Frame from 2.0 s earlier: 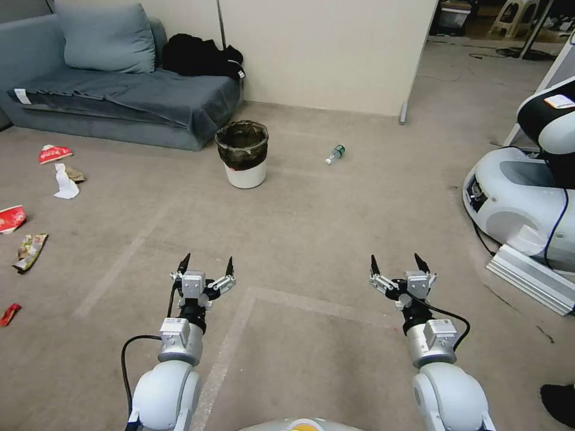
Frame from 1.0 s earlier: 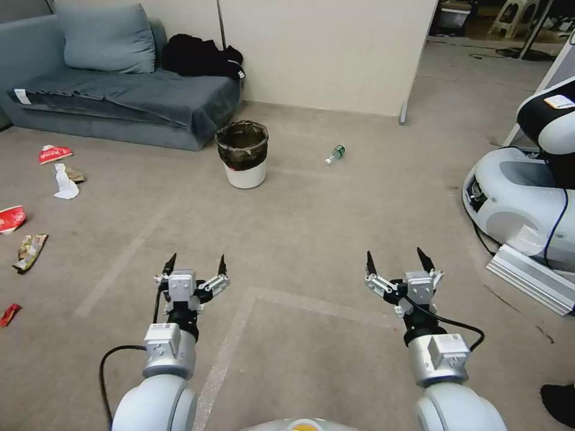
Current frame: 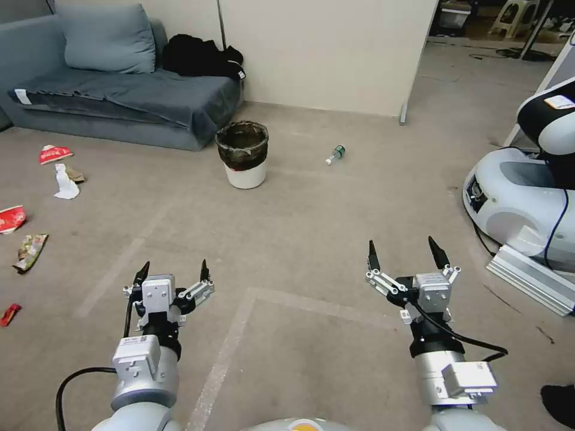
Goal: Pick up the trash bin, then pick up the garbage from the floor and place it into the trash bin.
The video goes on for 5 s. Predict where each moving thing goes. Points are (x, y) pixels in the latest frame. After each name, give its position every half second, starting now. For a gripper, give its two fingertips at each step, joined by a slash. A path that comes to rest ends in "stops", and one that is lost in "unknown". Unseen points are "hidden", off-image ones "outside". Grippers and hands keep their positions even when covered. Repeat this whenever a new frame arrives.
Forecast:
white trash bin with black liner: (243, 154) (239, 165) (235, 179) (228, 198) (222, 218) (214, 246) (206, 277) (202, 294) stops
clear plastic bottle with green label: (336, 154) (338, 163) (339, 176) (341, 192) (345, 208) (351, 230) (356, 254) (359, 267) stops
crumpled white tissue: (65, 182) (52, 194) (34, 212) (10, 235) (2, 263) hidden hidden hidden hidden hidden hidden
robot's left gripper: (148, 265)/(203, 260) (146, 265)/(201, 260) (145, 265)/(200, 260) (145, 265)/(200, 260) (145, 264)/(200, 260) (146, 264)/(201, 260) (145, 264)/(200, 259) (145, 264)/(200, 259) (131, 251)/(186, 245) (109, 256)/(158, 243) (128, 284)/(170, 271)
robot's right gripper: (429, 240)/(371, 243) (428, 239)/(371, 244) (428, 239)/(371, 244) (426, 240)/(369, 245) (424, 240)/(368, 246) (422, 240)/(366, 246) (421, 240)/(365, 247) (418, 238)/(362, 246) (416, 239)/(360, 247) (409, 239)/(354, 249) (406, 238)/(351, 250)

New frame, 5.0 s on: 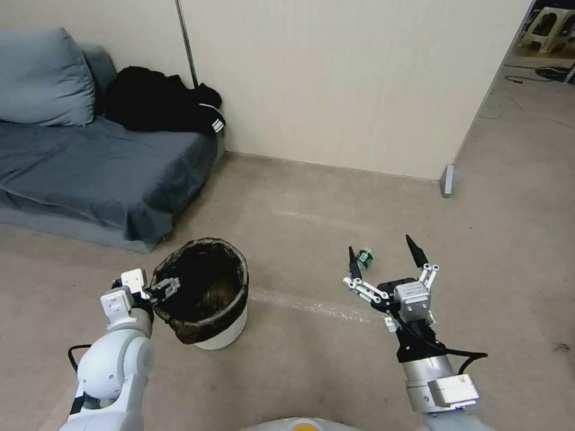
white trash bin with black liner: (202, 294) (202, 294) (207, 296) (211, 298) (214, 299) (219, 291) (223, 281) (225, 287) (227, 292) (225, 296) (224, 299)
clear plastic bottle with green label: (359, 267) (359, 267) (360, 267) (362, 267) (363, 267) (360, 267) (360, 267) (361, 269) (361, 272) (362, 278) (363, 284)
robot's left gripper: (128, 284)/(170, 271) (137, 301)/(177, 289) (155, 298)/(186, 288) (168, 297)/(179, 293) (174, 298)/(179, 296) (172, 285)/(173, 285) (166, 266)/(167, 266) (169, 279)/(169, 279) (170, 278)/(170, 278) (169, 277)/(169, 277) (169, 285)/(170, 285)
robot's right gripper: (406, 238)/(351, 250) (405, 238)/(350, 250) (401, 240)/(347, 253) (400, 240)/(345, 253) (403, 237)/(347, 249) (413, 237)/(356, 244) (421, 235)/(363, 239) (419, 234)/(361, 240) (417, 235)/(359, 241) (418, 234)/(360, 240) (420, 236)/(371, 232)

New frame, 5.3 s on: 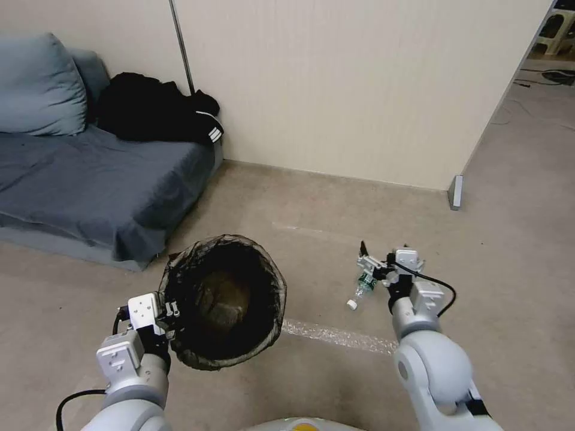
white trash bin with black liner: (223, 302) (223, 303) (223, 305) (224, 306) (225, 306) (227, 306) (229, 307) (242, 308) (255, 313) (263, 315) (257, 304)
clear plastic bottle with green label: (364, 288) (364, 288) (364, 288) (364, 288) (364, 288) (364, 286) (365, 282) (337, 205) (282, 233) (236, 282) (246, 291)
robot's left gripper: (167, 290)/(168, 290) (166, 291)/(166, 291) (166, 292)/(167, 292) (169, 293)/(169, 293) (168, 293)/(169, 293) (170, 293)/(171, 293) (173, 292)/(173, 292) (185, 290)/(185, 290) (210, 300)/(211, 300) (209, 296)/(210, 296) (200, 284)/(200, 284)
robot's right gripper: (405, 245)/(363, 242) (383, 275)/(349, 270) (377, 287)/(347, 281) (374, 284)/(345, 278) (379, 288)/(352, 284) (371, 282)/(360, 281) (369, 282)/(365, 281) (349, 205)/(344, 205) (252, 231)/(247, 236) (243, 279)/(238, 285) (256, 290)/(248, 300)

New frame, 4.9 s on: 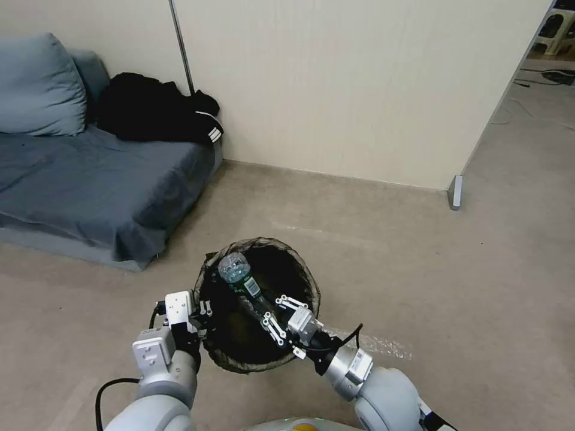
white trash bin with black liner: (257, 304) (255, 305) (253, 305) (245, 302) stops
clear plastic bottle with green label: (246, 289) (246, 298) (246, 306) (241, 304) (239, 299) (240, 298) (241, 302) stops
crumpled white tissue: hidden hidden hidden hidden hidden hidden (23, 272) (109, 225) (180, 201) (245, 184) (292, 181)
robot's left gripper: (202, 287)/(202, 287) (200, 283)/(200, 283) (199, 288)/(200, 288) (192, 287)/(193, 287) stops
robot's right gripper: (254, 291)/(249, 297) (266, 284)/(243, 312) (296, 222)/(250, 263) (389, 237)/(338, 243) (387, 249)/(338, 255) (396, 241)/(346, 245) (396, 234)/(345, 238) (393, 232)/(342, 238) stops

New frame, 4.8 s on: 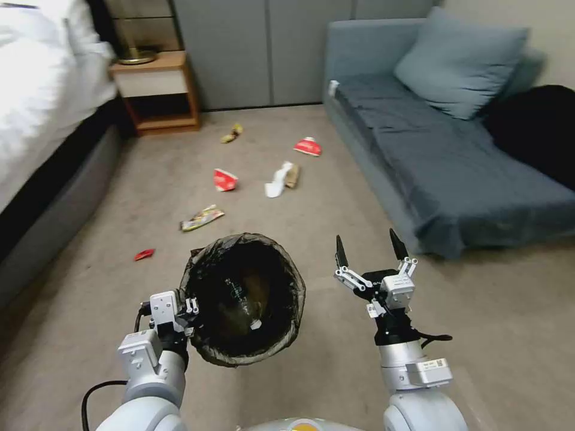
crumpled white tissue: (279, 181) (313, 181) (314, 183) (315, 198) (320, 231) (326, 278) (328, 306) (329, 312) stops
robot's right gripper: (390, 232)/(339, 239) (389, 232)/(338, 239) (389, 232)/(338, 239) (389, 232)/(338, 240) (388, 232)/(337, 240) (387, 233)/(337, 240) (387, 233)/(336, 241) (387, 234)/(336, 241) (371, 270)/(330, 273) (353, 302)/(318, 306) (349, 313)/(316, 317)

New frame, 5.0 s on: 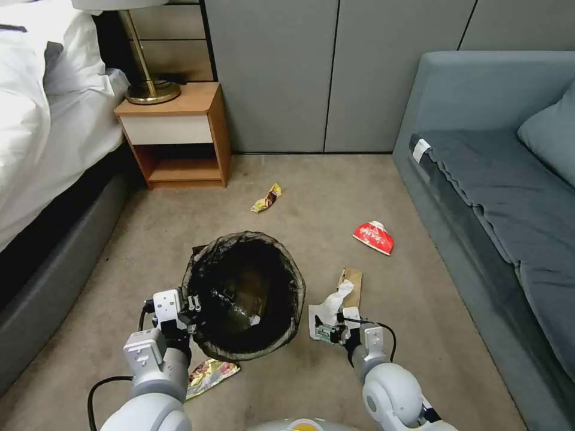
crumpled white tissue: (329, 312) (329, 312) (329, 312) (330, 312) (324, 315) (324, 312) (317, 237) (244, 230) (245, 265) (246, 301) (232, 317)
robot's right gripper: (349, 313)/(316, 317) (345, 312)/(314, 317) (341, 313)/(314, 319) (337, 307)/(320, 311) (332, 308)/(331, 308) (334, 304)/(334, 304) (327, 234)/(327, 234) (282, 222)/(282, 222) (260, 290)/(260, 290) (265, 299)/(264, 301) (273, 290)/(254, 315)

